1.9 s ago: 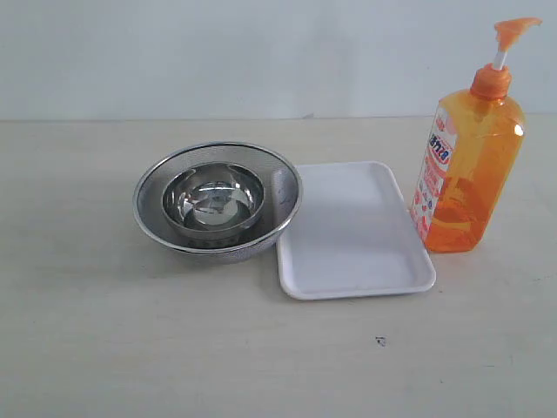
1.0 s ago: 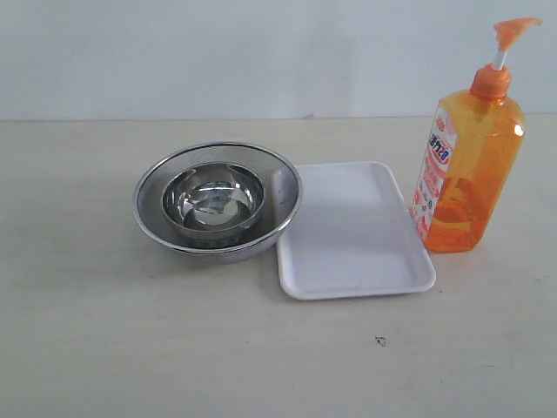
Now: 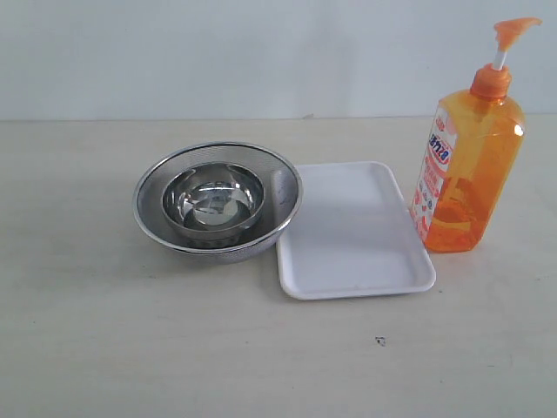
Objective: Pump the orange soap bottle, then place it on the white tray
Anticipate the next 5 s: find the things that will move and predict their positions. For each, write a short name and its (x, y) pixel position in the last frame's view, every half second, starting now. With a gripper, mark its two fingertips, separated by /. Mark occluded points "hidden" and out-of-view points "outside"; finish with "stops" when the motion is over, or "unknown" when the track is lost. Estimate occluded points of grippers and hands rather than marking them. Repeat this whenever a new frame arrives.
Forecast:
robot's left gripper: outside outside outside outside outside (359, 11)/(391, 35) (405, 31)/(451, 63) (461, 41)/(515, 76) (477, 50)/(530, 85) (493, 69)/(540, 101) (504, 70)/(527, 87)

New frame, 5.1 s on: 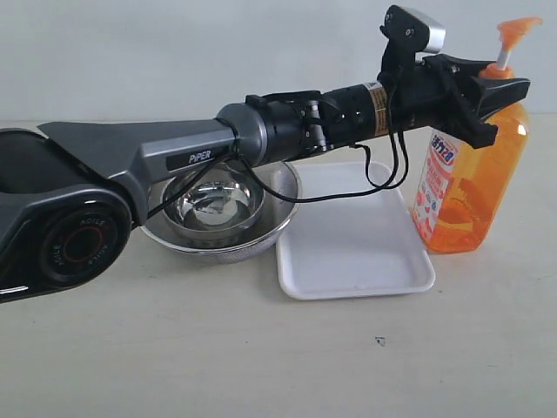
orange soap pump bottle: (472, 157) (476, 161) (485, 135) (464, 92) (353, 54) (179, 43) (60, 85) (38, 110) (43, 145) (61, 172) (84, 195)
robot's left gripper: (504, 71)/(527, 87) (516, 73)/(537, 92) (532, 47)/(555, 67) outside outside outside outside outside (20, 28)/(37, 44) (47, 69)/(61, 85) (79, 107)/(91, 124)

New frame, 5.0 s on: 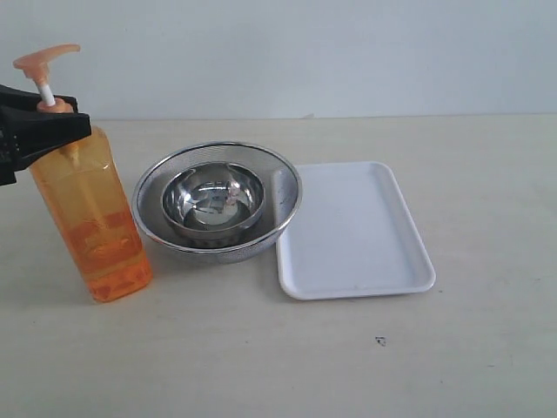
robot's left gripper: (79, 107)/(91, 124) (79, 103)/(97, 128) (41, 95)/(63, 116) (16, 77)/(35, 88) (58, 131)/(59, 133) (83, 221)/(84, 224) (87, 270)/(88, 275) (43, 250)/(45, 252) outside outside outside

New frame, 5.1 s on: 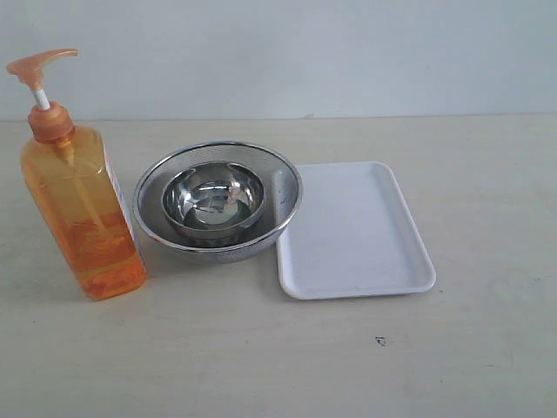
robot's left gripper: outside outside outside outside outside outside outside outside outside/(47, 196) (29, 234)/(85, 243) (56, 248)/(99, 250)

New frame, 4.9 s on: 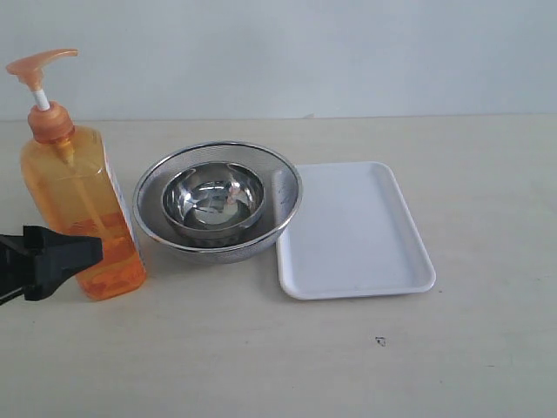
robot's left gripper: (44, 242)/(96, 245) (60, 249)/(113, 252) (59, 252)/(111, 249) (54, 251)/(108, 250) (50, 251)/(112, 251) (30, 239)/(105, 233) (62, 252)/(131, 243) (53, 246)/(124, 237) (28, 248)/(105, 240) (37, 234)/(111, 227) (47, 191)/(117, 187)

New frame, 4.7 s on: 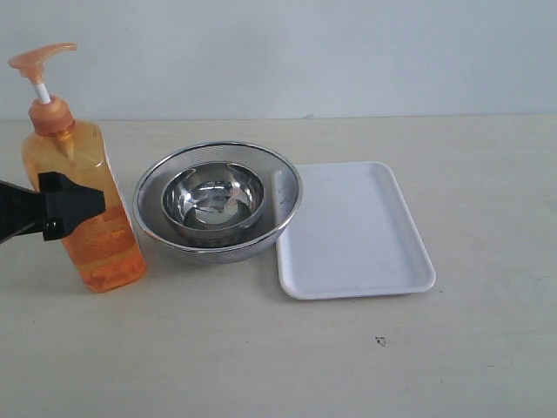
orange soap pump bottle: (81, 186) (89, 186) (98, 185) (96, 185) (96, 185) (97, 185) (97, 183) (99, 178) (111, 163) (117, 156) (117, 156)
steel mesh strainer: (218, 201) (221, 199) (223, 197) (224, 197) (224, 197) (224, 197) (224, 197) (226, 195) (237, 187) (242, 184) (242, 184)
small steel bowl: (213, 202) (216, 200) (219, 198) (219, 198) (219, 198) (219, 198) (219, 198) (221, 196) (231, 187) (236, 183) (236, 183)
white rectangular tray: (352, 230) (355, 230) (357, 230) (357, 230) (357, 230) (357, 230) (357, 230) (358, 230) (366, 230) stops
robot's left gripper: (22, 206)/(99, 200) (54, 180)/(123, 176) (39, 161)/(112, 161) (18, 121)/(97, 120) (28, 117)/(106, 121) (42, 124)/(116, 128) (44, 125)/(118, 133) (44, 136)/(100, 138) (61, 151)/(65, 152) (21, 193)/(26, 193) outside

